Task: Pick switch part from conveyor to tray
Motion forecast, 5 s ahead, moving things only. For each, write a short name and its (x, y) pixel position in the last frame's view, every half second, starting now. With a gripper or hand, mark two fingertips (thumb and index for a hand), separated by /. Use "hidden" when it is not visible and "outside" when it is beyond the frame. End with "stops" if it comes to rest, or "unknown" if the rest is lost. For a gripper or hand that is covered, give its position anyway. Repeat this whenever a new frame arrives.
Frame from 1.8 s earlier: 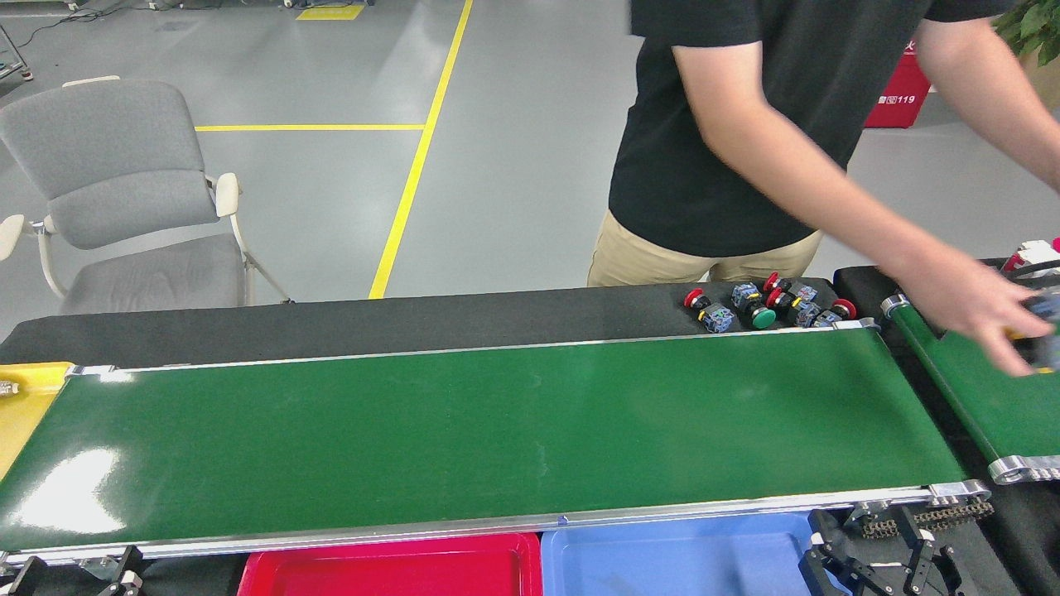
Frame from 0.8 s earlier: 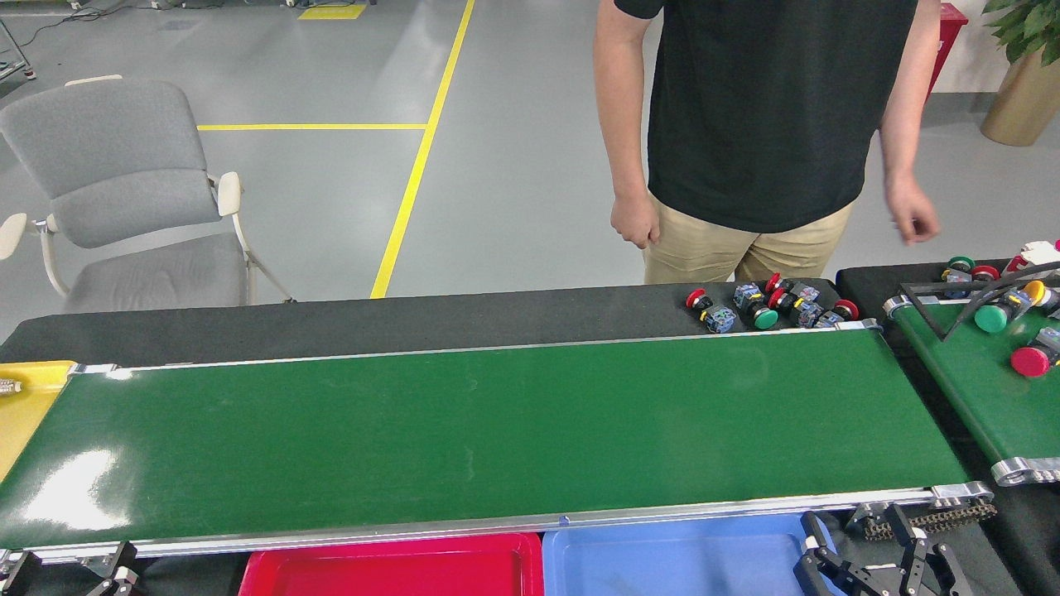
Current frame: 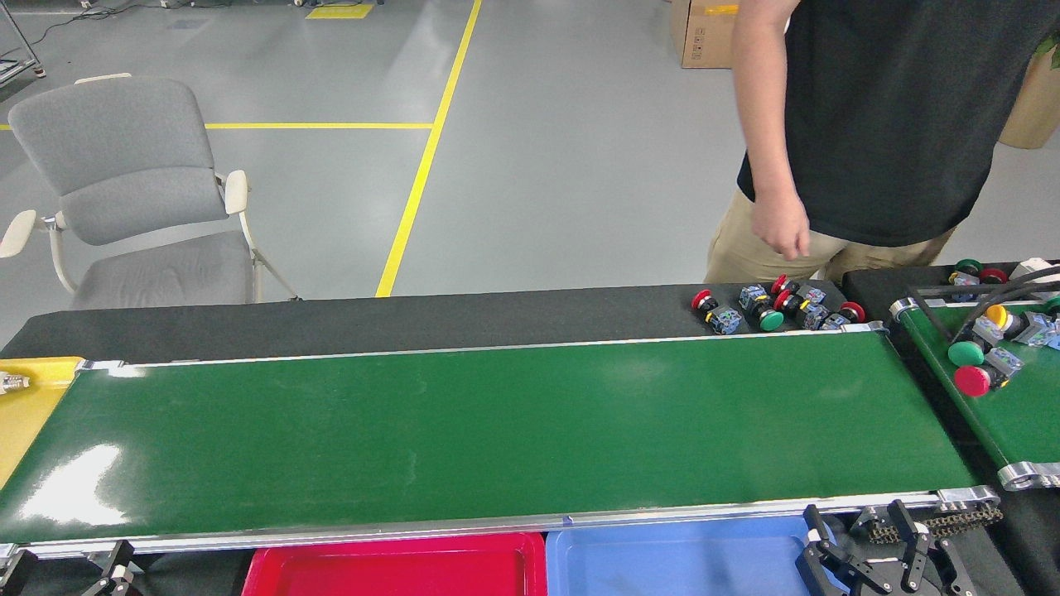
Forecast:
red push-button switch: (985, 372) (933, 400) (893, 407) (859, 410) (829, 413) (802, 405) (769, 388) (636, 465) hidden hidden hidden
green push-button switch: (976, 343) (933, 369) (899, 378) (867, 382) (837, 386) (808, 384) (783, 376) (752, 372) (714, 374) (677, 375) (641, 377)
yellow push-button switch: (1015, 324) (989, 340) (966, 366) (922, 380) (886, 387) (860, 391) (842, 392) (817, 394) (776, 396) (739, 396) (703, 397)
white circuit breaker: (1037, 273) (1053, 339) (1040, 357) (1024, 373) (1005, 392) (971, 418) (931, 430) (891, 432) (850, 432) (810, 433) (773, 435)
green push-button switch: hidden hidden hidden hidden (1057, 368) (1044, 380) (990, 390) (940, 413) (906, 434) (866, 434) (830, 436)
white circuit breaker: hidden hidden (1024, 268) (1028, 270) (1034, 273) (1041, 275) (1048, 265) (1052, 257) (1048, 263) stops
green push-button switch: (762, 308) (762, 308) (762, 308) (765, 309) (771, 311) (780, 312) (923, 322) (1028, 339) (1010, 355) (1008, 360) (991, 374)
hand on the left: (807, 252)/(793, 257) (930, 252)/(907, 279) (991, 210)/(989, 245) (945, 231)/(932, 257) (855, 261)/(830, 297) (825, 288)/(811, 323) outside outside (805, 270)/(787, 296) (825, 301)/(809, 326) (837, 285)/(814, 304)
hand on the right: outside (969, 276)/(1014, 285) (1015, 216)/(1043, 228) outside (1007, 268)/(1043, 268) (1014, 274)/(1048, 275) (1025, 262)/(1052, 266) (1037, 253)/(1055, 257) (1033, 259)/(1056, 257) (1014, 257)/(1050, 258) (1017, 266)/(1052, 266)
robot's right gripper: (892, 505)/(813, 510) (888, 491)/(810, 494) (934, 472)/(855, 462) (963, 435)/(887, 423) (886, 417)/(816, 415) (837, 407)/(780, 407) (793, 402)/(792, 402) (647, 451)/(646, 452) (528, 534)/outside (865, 518)/(788, 505) (821, 458)/(748, 452)

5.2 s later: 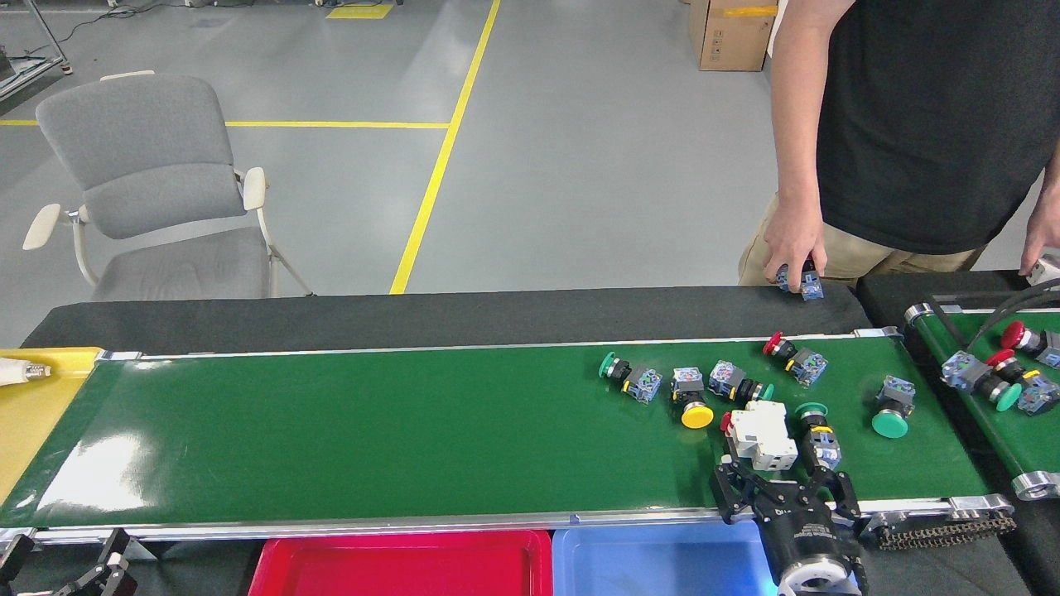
green push-button switch: (629, 377) (594, 379) (549, 380) (512, 381) (475, 382) (445, 381) (402, 381) (374, 372) (340, 369) (367, 502) (413, 581)
yellow push-button switch: (691, 397) (654, 398) (609, 399) (570, 399) (531, 401) (501, 401) (458, 404) (424, 404) (395, 407) (393, 401) (370, 398)
white circuit breaker: (760, 435) (740, 449) (742, 532) hidden hidden hidden hidden hidden hidden hidden hidden
green push-button switch: (818, 437) (782, 425) (733, 416) (694, 416) (654, 417) (628, 414) (585, 411) (463, 545) (450, 552) (475, 550) (485, 550)
red push-button switch: (1037, 343) (1015, 357) (968, 361) (908, 383) (871, 405) (839, 406) (794, 404) (748, 404) (712, 407) (713, 422) (688, 425)
white circuit breaker: (1047, 273) (1044, 271) hidden hidden hidden (1055, 328) (1022, 332) (985, 343) (950, 349) (947, 389) (913, 407)
green push-button switch: (980, 381) (922, 407) (863, 413) (825, 412) (785, 414) (753, 414) (707, 415) (662, 416) (625, 419) (621, 428) (596, 430)
red push-button switch: (1025, 382) (958, 404) (894, 407) (853, 406) (813, 407) (780, 407) (735, 409) (690, 409) (652, 412) (651, 422) (625, 425)
red push-button switch: hidden hidden (1033, 326) (1021, 332) (987, 339) (966, 336) (878, 383) (811, 397) (776, 399) (781, 417) (758, 422)
hand on the left: (821, 273)/(795, 291) outside (833, 219)/(826, 243) (793, 232)/(780, 253) (774, 253)/(761, 263) (786, 252)/(774, 263) (766, 245)/(753, 257) (764, 250)/(752, 260) (774, 258)/(761, 268) (820, 268)/(807, 280) (844, 268)/(833, 274)
hand on the right: (1022, 272)/(1055, 270) (1020, 272)/(1052, 281) outside outside outside outside outside (922, 242)/(950, 251) (916, 249)/(944, 261) (968, 268)/(1000, 282) (992, 277)/(1025, 292)
robot's left gripper: (33, 540)/(122, 536) (42, 538)/(129, 535) (38, 525)/(128, 524) (318, 435)/(386, 462) (390, 400)/(451, 417) (404, 395)/(461, 410) (380, 385)/(431, 392) (378, 377)/(395, 378) (344, 374)/(351, 375) (357, 515)/(390, 548) (280, 506)/(341, 539)
robot's right gripper: (802, 447)/(732, 443) (728, 421)/(726, 421) (769, 540)/(700, 563) (820, 514)/(747, 517) (708, 426)/(640, 435) (635, 398)/(615, 401) (590, 403)/(583, 405) (499, 502)/(436, 554) (695, 481)/(623, 497) (820, 502)/(742, 499) (767, 439)/(697, 444)

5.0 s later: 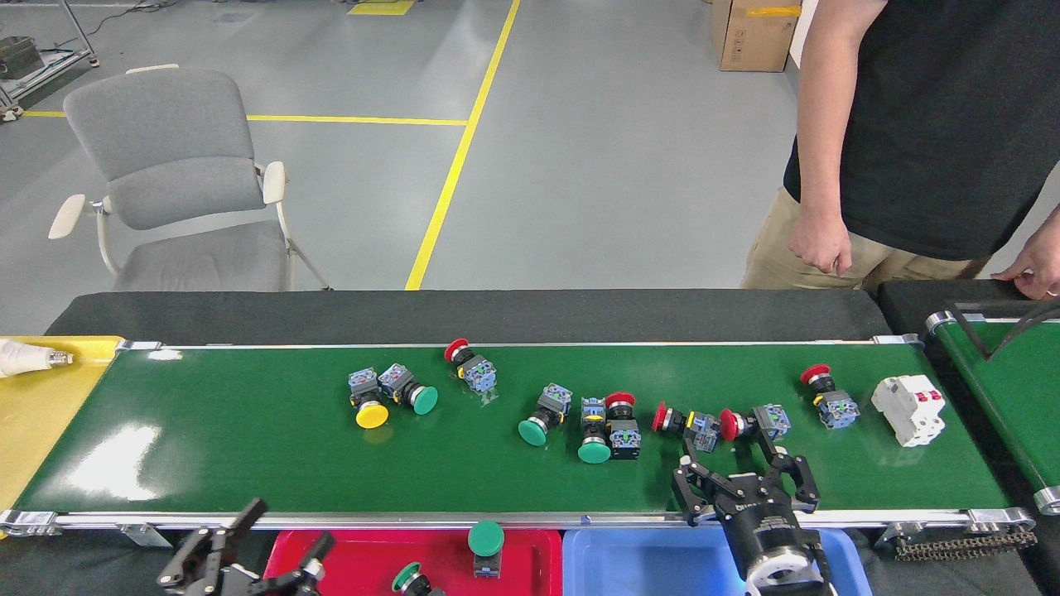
green push-button switch: (417, 588) (420, 585) (408, 588) (399, 592) (378, 594) (373, 594) (401, 591) (402, 592) (399, 594) stops
yellow push-button switch: (368, 397) (338, 397) (293, 403) (242, 410) (178, 426) (153, 429) (253, 428) (337, 567) (349, 594) stops
green push-button switch: (485, 550) (489, 547) (475, 549) (462, 549) (460, 553) (456, 552) (487, 547) (487, 551) (482, 553) stops
red push-button switch: (686, 425) (648, 417) (590, 429) (429, 561) (427, 576) (426, 576) (452, 570) (452, 572) (447, 574) stops
white circuit breaker: (909, 409) (877, 412) (829, 403) (775, 399) (713, 393) (673, 393) (684, 417) (684, 488) (689, 572) (692, 594) (692, 594)
green push-button switch: (593, 430) (560, 429) (515, 429) (463, 432) (402, 440) (362, 445) (361, 434) (323, 437) (277, 442) (232, 447) (193, 449)
red push-button switch: (623, 425) (588, 424) (544, 424) (493, 427) (432, 433) (392, 437) (391, 429) (355, 430) (309, 436) (266, 440) (230, 437)
red push-button switch: (755, 422) (712, 404) (662, 398) (612, 399) (553, 401) (515, 402) (515, 401) (480, 405) (436, 408) (395, 413) (357, 415)
hand on the left: (846, 268)/(835, 273) (845, 268)/(831, 271) (827, 266)/(814, 269) (808, 261)/(797, 264) (780, 256)/(768, 259) (770, 253)/(757, 255) (819, 262)/(807, 265) (825, 262)/(812, 265) (816, 260)/(804, 264) (807, 260)/(795, 264) (804, 261)/(792, 264)
hand on the right: (994, 278)/(1027, 293) (999, 280)/(1032, 296) (976, 271)/(1008, 285) (954, 262)/(986, 277) (920, 250)/(951, 265) (907, 247)/(939, 262) (969, 267)/(1001, 282) (979, 269)/(1010, 284) (966, 265)/(999, 280) (956, 260)/(987, 276) (953, 259)/(984, 275)
robot's left gripper: (259, 505)/(322, 535) (151, 514)/(230, 515) (183, 450)/(255, 451) (187, 426)/(255, 425) (158, 448)/(219, 440) (137, 438)/(158, 433) (285, 447)/(312, 458) (324, 526)/(381, 573) (166, 534)/(241, 547) (192, 460)/(258, 472) (171, 449)/(235, 454)
robot's right gripper: (758, 434)/(689, 441) (656, 400)/(641, 403) (573, 420)/(567, 422) (465, 510)/(404, 574) (688, 469)/(618, 484) (733, 426)/(664, 432) (701, 400)/(699, 400) (705, 462)/(693, 464) (737, 494)/(668, 513) (818, 502)/(743, 502) (815, 509)/(741, 509)

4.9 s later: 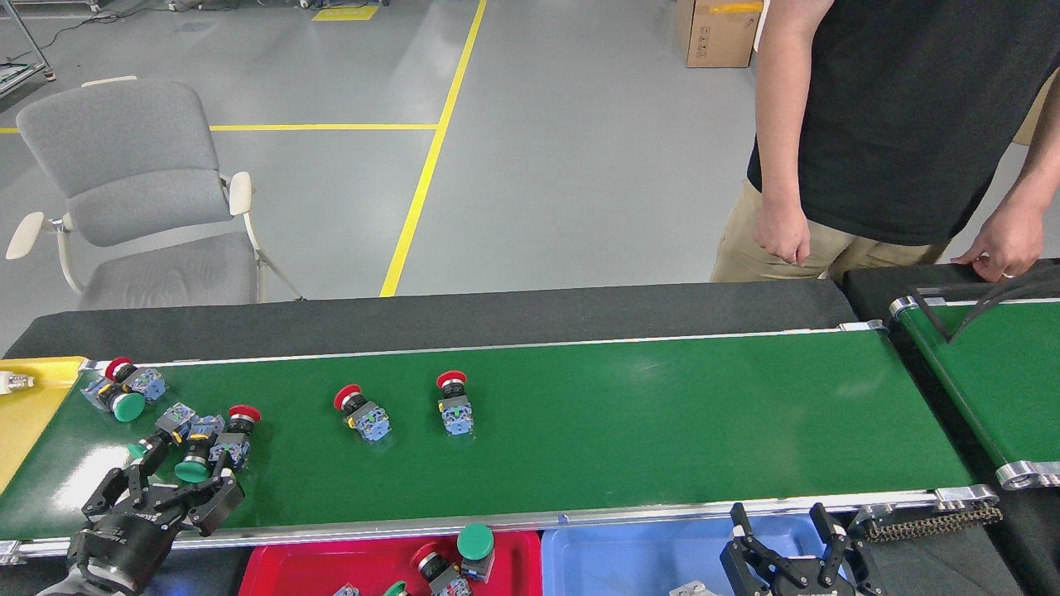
green push-button switch: (394, 594) (387, 594) (386, 594) (394, 594) (408, 594) (411, 594) (408, 594) (402, 594) (403, 594) (415, 594) (421, 593)
green push-button switch: (475, 551) (467, 553) (463, 553) (471, 554) (484, 553) (487, 553) (484, 553) (478, 553) (478, 553) (492, 552) (499, 551)
red push-button switch: (441, 574) (432, 576) (429, 576) (437, 576) (450, 573) (454, 573) (452, 573) (446, 574) (447, 574) (459, 571) (466, 570)
white circuit breaker: (692, 594) (689, 593) (687, 591) (692, 593) (699, 594) (699, 594) (697, 594) (693, 594) (694, 594) (707, 594) (716, 594)
green push-button switch: (199, 449) (163, 452) (162, 441) (236, 467) (377, 579) (372, 570) (365, 574) (357, 576) (359, 575) (372, 571) (381, 567)
red push-button switch: (235, 437) (201, 434) (195, 435) (237, 444) hidden hidden hidden hidden hidden hidden hidden
red push-button switch: (363, 414) (323, 419) (293, 429) (296, 448) (274, 447) (239, 449) (199, 450) (150, 453) (159, 447) (233, 524) (317, 583)
hand on the left: (807, 262)/(795, 265) (790, 257)/(778, 258) (783, 254)/(771, 257) (797, 256)/(785, 259) (820, 261)/(808, 265) (819, 260)/(808, 263) (813, 258)/(801, 261) (801, 253)/(789, 254) (796, 243)/(784, 246) (778, 223)/(766, 226) (654, 179)/(645, 178)
hand on the right: (956, 260)/(987, 276) (935, 255)/(967, 270) (927, 252)/(960, 267) (945, 257)/(977, 272) (972, 267)/(1004, 281) (972, 267)/(1004, 281) (966, 264)/(998, 280) (954, 259)/(986, 276) (955, 261)/(986, 276) (967, 267)/(998, 276) (837, 226)/(853, 236)
robot's left gripper: (170, 449)/(235, 455) (165, 453)/(228, 452) (179, 431)/(202, 428) (255, 467)/(274, 475) (332, 567)/outside (115, 570)/(196, 564) (128, 476)/(203, 474) (118, 465)/(186, 455) (149, 443)/(158, 441) (249, 504)/(276, 513) (257, 552)/(317, 580)
robot's right gripper: (815, 509)/(742, 508) (810, 507)/(737, 510) (809, 506)/(736, 510) (820, 506)/(746, 508) (846, 500)/(771, 498) (846, 500)/(771, 498) (843, 498)/(768, 497) (842, 495)/(767, 494) stops

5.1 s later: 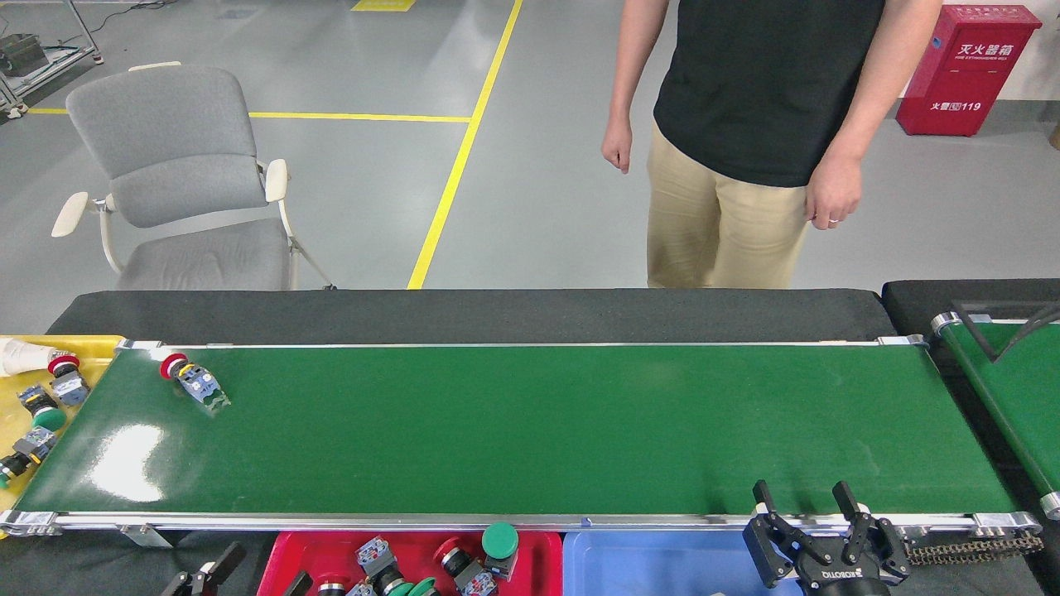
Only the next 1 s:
hand on the left: (628, 171)/(619, 169) (558, 174)/(550, 170) (383, 187)/(373, 183)
hand on the right: (808, 217)/(821, 227) (655, 233)/(665, 241) (518, 261)/(528, 269)
robot's left gripper: (243, 550)/(304, 576) (98, 561)/(179, 564) (78, 557)/(161, 556)
robot's right gripper: (837, 488)/(763, 487) (848, 491)/(773, 493) (863, 517)/(785, 526)

